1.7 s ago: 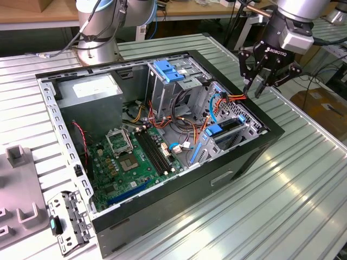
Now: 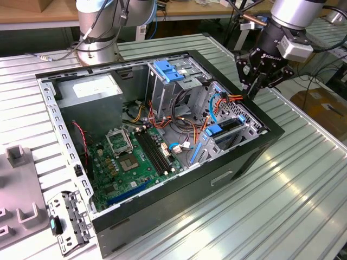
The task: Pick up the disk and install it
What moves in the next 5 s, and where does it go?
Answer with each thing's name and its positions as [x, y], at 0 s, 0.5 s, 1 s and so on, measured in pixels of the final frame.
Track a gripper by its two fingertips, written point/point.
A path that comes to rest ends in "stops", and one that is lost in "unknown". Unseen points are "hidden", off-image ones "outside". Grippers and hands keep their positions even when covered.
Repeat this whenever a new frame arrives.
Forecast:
gripper: [243, 94]/[252, 96] [247, 94]/[250, 94] [247, 93]/[250, 94] [245, 94]/[248, 94] [244, 95]/[247, 95] [244, 95]/[246, 95] [241, 96]/[244, 97] stops

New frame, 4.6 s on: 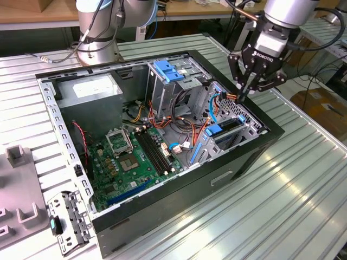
gripper: [240, 96]/[243, 97] [240, 96]/[242, 98] [238, 97]/[241, 98] [236, 98]/[239, 99] [236, 98]/[238, 99] stops

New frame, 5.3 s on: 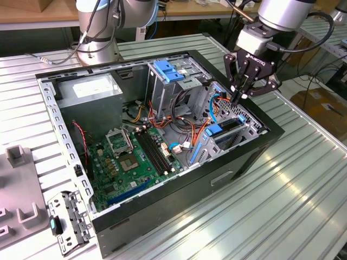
multicolored SATA power cable: [222, 101] [222, 102] [221, 103] [221, 103] [221, 104] [221, 105] [221, 105] [221, 107] stops
gripper: [235, 100]/[237, 102] [234, 100]/[237, 102] [235, 102]/[237, 104] [234, 105]/[236, 107] [233, 106]/[235, 108] [233, 106]/[235, 108] [234, 108]/[236, 110] [234, 111]/[236, 113] stops

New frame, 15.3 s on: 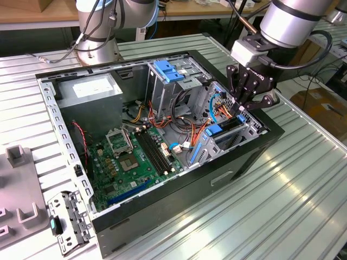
gripper: [235, 112]/[235, 112] [237, 108]/[237, 108] [236, 103]/[236, 103] [231, 100]/[232, 100] [227, 95]/[227, 95] [220, 88]/[220, 88] [216, 84]/[217, 84] [220, 87]/[220, 87] [224, 90]/[225, 90] [226, 91]/[230, 93] [226, 93]/[231, 95]

